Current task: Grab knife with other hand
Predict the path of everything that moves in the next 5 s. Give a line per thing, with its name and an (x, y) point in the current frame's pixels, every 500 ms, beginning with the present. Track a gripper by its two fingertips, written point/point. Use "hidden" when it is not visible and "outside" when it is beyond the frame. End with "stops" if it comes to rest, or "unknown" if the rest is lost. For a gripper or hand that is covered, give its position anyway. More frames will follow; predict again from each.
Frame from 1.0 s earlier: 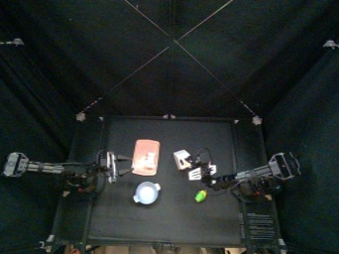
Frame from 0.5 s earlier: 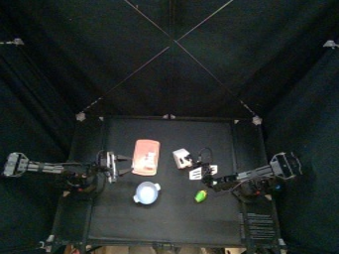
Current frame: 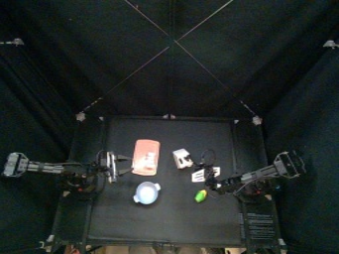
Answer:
white knife with black handle: (190, 161) (194, 164) (189, 170) (174, 171) (161, 165) (157, 155) (154, 149) (154, 150) stops
robot's left gripper: (131, 157)/(132, 170) (131, 157)/(132, 170) (131, 158)/(132, 171) (132, 165)/(131, 179) (133, 163)/(133, 176) (130, 151)/(133, 162) (128, 149)/(132, 160) (131, 152)/(133, 164) (135, 151)/(136, 163) (130, 137)/(135, 148) (136, 134)/(141, 145)
robot's right gripper: (192, 167)/(197, 166) (196, 170)/(201, 168) (194, 177)/(198, 174) (183, 175)/(185, 171) (168, 168)/(170, 163) (162, 153)/(163, 149) (160, 146)/(161, 144) (156, 151)/(156, 148) (162, 152)/(162, 149) stops

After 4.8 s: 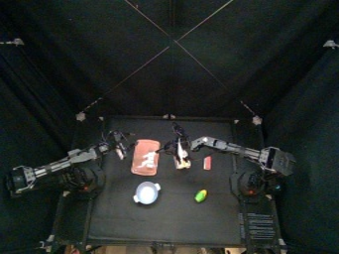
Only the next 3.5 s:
robot's left gripper: (134, 134)/(139, 145) (139, 141)/(142, 153) (138, 144)/(138, 156) (144, 147)/(143, 158) (146, 146)/(145, 156) (148, 147)/(147, 156) (147, 148)/(146, 156) (146, 151)/(146, 153)

